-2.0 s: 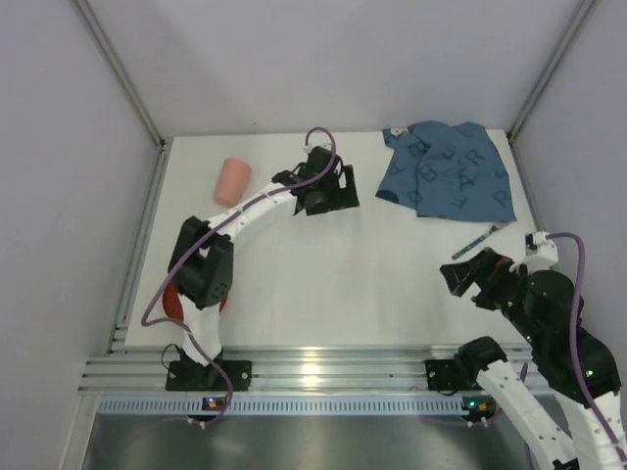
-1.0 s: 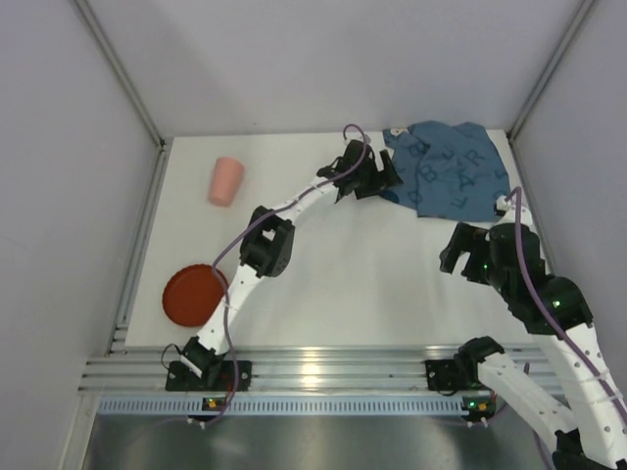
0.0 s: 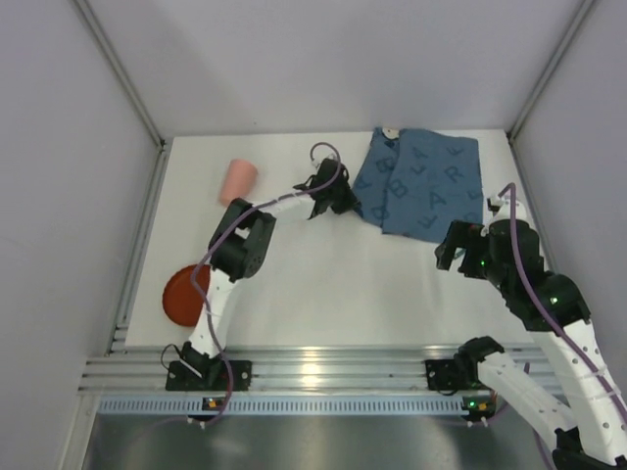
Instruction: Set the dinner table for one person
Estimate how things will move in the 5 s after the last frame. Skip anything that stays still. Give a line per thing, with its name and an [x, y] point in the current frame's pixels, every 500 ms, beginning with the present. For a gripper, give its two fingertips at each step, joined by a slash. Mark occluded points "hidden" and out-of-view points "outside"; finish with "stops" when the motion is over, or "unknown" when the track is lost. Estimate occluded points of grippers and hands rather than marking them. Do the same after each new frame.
blue lettered placemat: [419, 184] [340, 230] [319, 248] [327, 253] [331, 265] [330, 281] [330, 281] [330, 282] [331, 283] [349, 274] [340, 270]
robot's left gripper: [359, 204]/[359, 204] [277, 237]/[277, 237] [264, 278]/[264, 278] [263, 283]/[263, 283] [246, 295]/[246, 294] [228, 273]/[259, 254] [251, 236]/[278, 225] [273, 221]/[291, 214] [294, 226]/[294, 226] [259, 224]/[259, 224] [244, 210]/[251, 208]
robot's right gripper: [438, 249]/[477, 255] [402, 258]/[436, 264] [359, 282]/[385, 292] [367, 288]/[367, 288] [421, 295]/[421, 295] [413, 288]/[446, 305] [384, 216]/[414, 228] [373, 213]/[398, 224] [377, 226]/[378, 226] [431, 222]/[431, 222] [414, 218]/[428, 224]

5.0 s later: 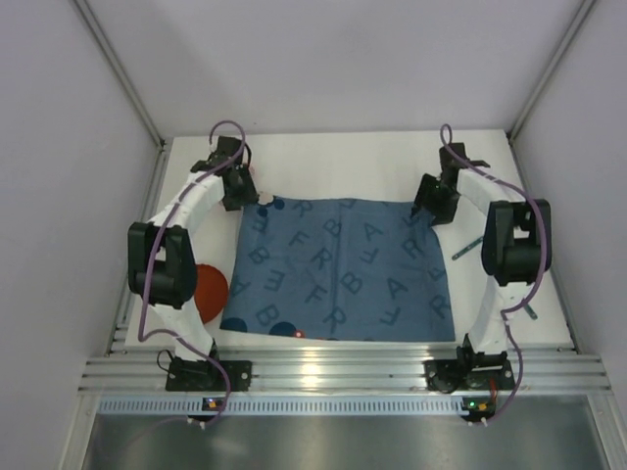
pink cup: [237, 183] [235, 183] [231, 184] [225, 189] [225, 203] [224, 209] stops
robot's left gripper: [240, 208]/[253, 203] [220, 155]/[251, 147] [221, 154]/[247, 145] [216, 169]/[229, 166] [218, 183]/[218, 183] [202, 157]/[211, 154] [227, 178]/[251, 175] [218, 189]/[237, 189] [220, 200]/[233, 201] [215, 191]/[238, 192] [220, 188]/[243, 188]
robot's right gripper: [412, 216]/[430, 224] [409, 208]/[434, 219] [389, 205]/[414, 214] [389, 217]/[414, 224] [393, 237]/[418, 244] [396, 240]/[420, 247] [402, 260]/[427, 268] [404, 267]/[429, 275] [409, 276]/[435, 285] stops

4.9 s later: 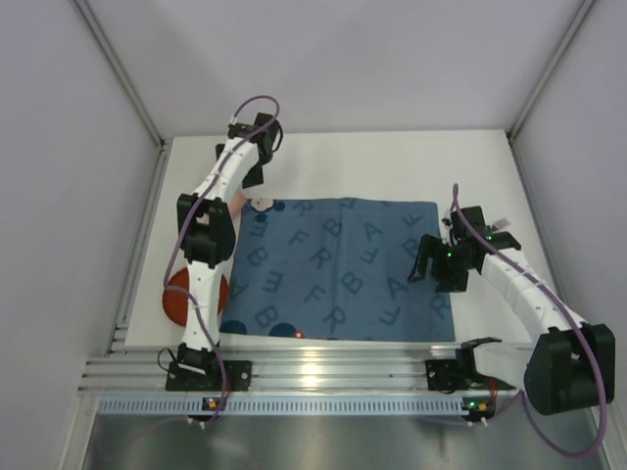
pink cup: [226, 209] [220, 210] [226, 211] [289, 194] [341, 223] [359, 240] [377, 211] [416, 200] [419, 209] stops
robot's left gripper: [218, 187]/[241, 187] [220, 192]/[227, 192] [211, 196]/[211, 196] [271, 176]/[271, 176] [329, 204]/[330, 205] [350, 215]/[351, 215] [288, 205]/[327, 208] [218, 246]/[253, 240] [207, 251]/[241, 243] [203, 266]/[229, 259] [209, 279]/[220, 277]
robot's right gripper: [410, 280]/[436, 289] [407, 283]/[432, 291] [404, 281]/[429, 289] [400, 235]/[423, 246] [374, 209]/[396, 221] [362, 232]/[370, 236] [393, 212]/[395, 213] [431, 202]/[434, 202] [421, 212]/[444, 217] [433, 181]/[467, 193] [438, 214]/[472, 225]

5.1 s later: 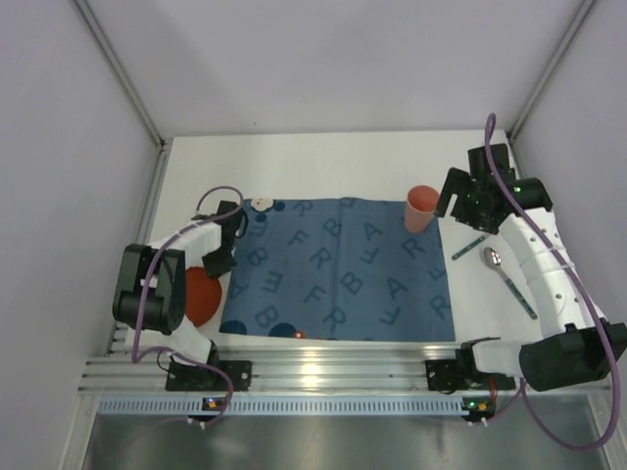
red plate: [189, 297] [194, 244] [303, 252] [321, 267] stops
green-handled fork: [480, 239] [480, 239] [480, 239] [480, 239] [480, 239] [480, 239] [481, 238] [474, 224] [410, 202] [387, 267] [370, 265]
robot's left gripper: [212, 278]/[216, 277] [223, 226]/[223, 226] [337, 252]/[337, 252] [340, 268]/[367, 272] [309, 234]/[344, 233] [270, 236]/[303, 233] [265, 233]/[297, 229] [264, 235]/[296, 232] [254, 228]/[288, 225] [243, 234]/[278, 230] [240, 236]/[275, 232]
robot's right gripper: [441, 214]/[475, 225] [449, 205]/[489, 219] [466, 229]/[507, 246] [471, 228]/[513, 247] [478, 228]/[507, 250] [473, 217]/[493, 233] [471, 241]/[479, 247] [487, 223]/[488, 224] [402, 208]/[403, 208] [385, 272]/[386, 272] [379, 273]/[380, 273]

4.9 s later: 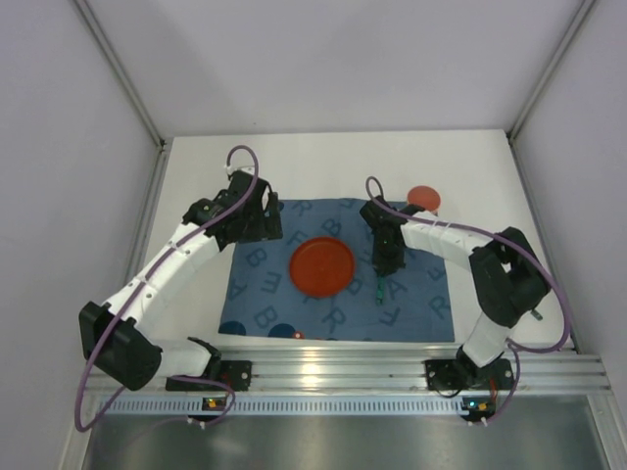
green-handled fork: [381, 268] [292, 243] [274, 269] [270, 271] [267, 273] stops
green-handled spoon: [508, 287] [508, 287] [508, 287] [508, 287] [508, 287] [508, 287] [509, 288] [509, 286] [504, 279] [502, 271] [503, 272]
robot's left gripper: [240, 236]/[275, 232] [234, 233]/[269, 228] [222, 239]/[258, 231] [222, 243]/[257, 235] [232, 226]/[267, 218] [240, 229]/[274, 224] [239, 235]/[273, 229] [237, 237]/[271, 231] [240, 238]/[273, 232] [240, 234]/[274, 229] [238, 239]/[271, 232]
robot's right gripper: [382, 274]/[382, 274] [290, 248]/[291, 248] [272, 276]/[273, 276] [252, 273]/[271, 278] [298, 224]/[324, 225] [460, 257]/[497, 269] [485, 279]/[519, 294] [480, 278]/[498, 287] [463, 254]/[478, 261] [474, 227]/[490, 234] [490, 257]/[512, 269]

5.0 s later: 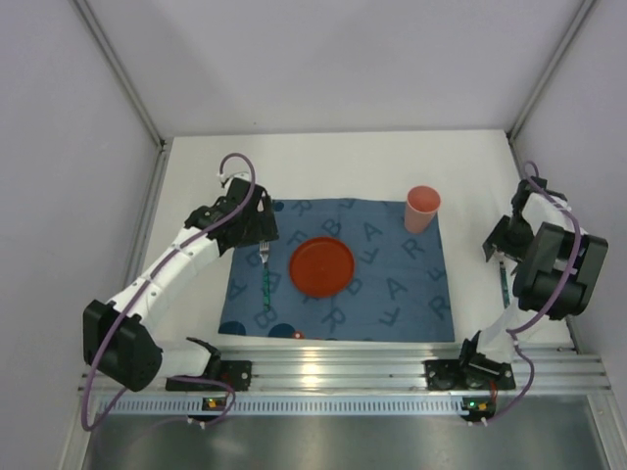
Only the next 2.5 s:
green-handled spoon: [503, 272] [501, 271] [481, 221] [378, 249] [379, 274] [379, 275]
robot's left gripper: [238, 241]/[271, 234] [235, 248]/[268, 240] [236, 237]/[269, 229] [234, 232]/[268, 225] [226, 235]/[260, 228] [221, 240]/[257, 232]
robot's right gripper: [491, 261]/[513, 273] [502, 273]/[503, 274] [478, 177]/[480, 177] [379, 241]/[380, 241] [372, 270]/[385, 272] [329, 255]/[360, 248]

